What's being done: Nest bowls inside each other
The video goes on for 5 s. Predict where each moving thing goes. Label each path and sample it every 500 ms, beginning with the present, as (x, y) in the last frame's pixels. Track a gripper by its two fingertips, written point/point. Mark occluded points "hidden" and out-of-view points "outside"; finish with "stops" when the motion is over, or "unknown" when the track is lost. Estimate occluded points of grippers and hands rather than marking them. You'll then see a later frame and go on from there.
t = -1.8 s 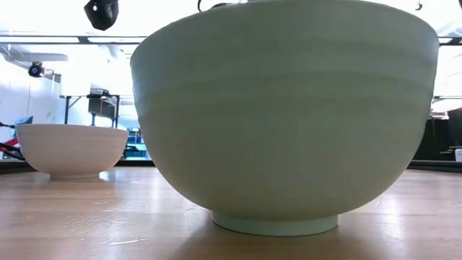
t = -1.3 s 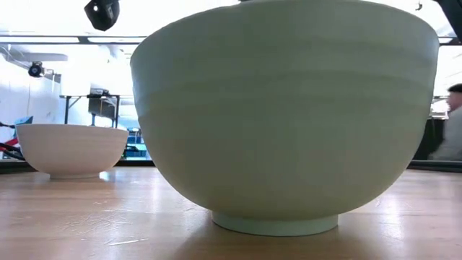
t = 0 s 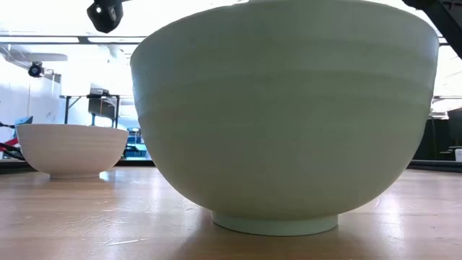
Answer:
left gripper: outside outside outside outside outside outside outside outside outside (58, 65)/(53, 61) (68, 110)/(72, 105)

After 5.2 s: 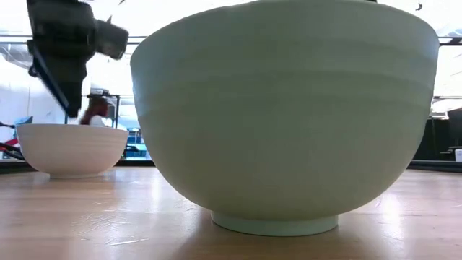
beige bowl: (72, 150) (71, 148) (161, 36) (226, 10) hidden hidden hidden hidden hidden hidden hidden
left gripper: (73, 118)/(77, 110) (65, 140)/(69, 136) (136, 34)/(140, 30) (193, 5)/(198, 2) (217, 51)/(222, 49) (216, 70)/(221, 68) (213, 75)/(218, 72) (211, 73)/(222, 70) (203, 59)/(217, 56) (162, 31)/(173, 27) (48, 32)/(58, 23)

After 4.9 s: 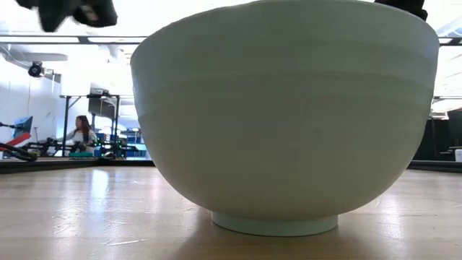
beige bowl: hidden hidden hidden (22, 16) (186, 6) hidden hidden hidden hidden hidden hidden
left gripper: (48, 32)/(58, 23) outside outside outside (192, 6)/(197, 2) (201, 22)/(206, 18) (212, 42)/(217, 38) (224, 61)/(229, 58) (224, 64)/(230, 61) (215, 51)/(231, 48) (183, 22)/(196, 12)

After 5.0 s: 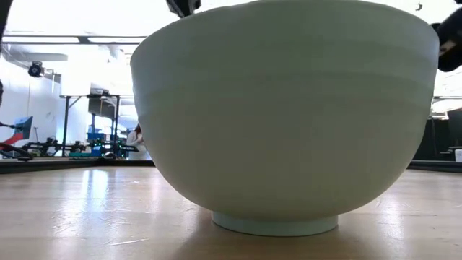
left gripper: (183, 22)/(196, 12) (130, 68)/(137, 59) (82, 129)/(86, 123) (94, 165)/(98, 160) (96, 165)/(100, 160) (98, 164)/(102, 159) (100, 163)/(104, 158) (102, 162)/(106, 157) (109, 157)/(114, 153) stops
right gripper: (427, 87)/(433, 82) outside (426, 85)/(431, 81) outside (273, 20)/(269, 16) outside outside outside outside outside outside

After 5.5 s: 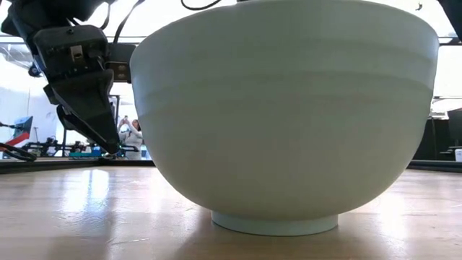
pale green bowl: (284, 112) (284, 112) (284, 112) (284, 112) (284, 112) (281, 113) (276, 115) (292, 114) (323, 110) (315, 98) (291, 45)
left gripper: (113, 154)/(118, 149) (115, 153)/(120, 149) (116, 152)/(121, 148) (145, 121)/(150, 116) (179, 101)/(186, 90) (187, 103)/(199, 84) (183, 106)/(201, 80) (178, 122)/(201, 87) (185, 131)/(208, 94) (193, 116)/(210, 87) (185, 102)/(196, 79)

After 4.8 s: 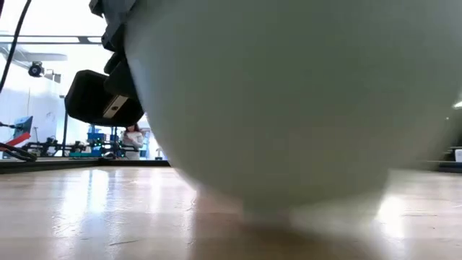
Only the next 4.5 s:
pale green bowl: (303, 79) (278, 11) hidden hidden (235, 4) (243, 29) (243, 45) (244, 49) (244, 53) (245, 56)
left gripper: (180, 123)/(193, 94) (189, 81)/(198, 65) outside outside (225, 12)/(228, 6) (232, 34)/(235, 28) (232, 48)/(235, 42) (232, 51)/(236, 44) (232, 54)/(237, 47) (231, 55)/(238, 46)

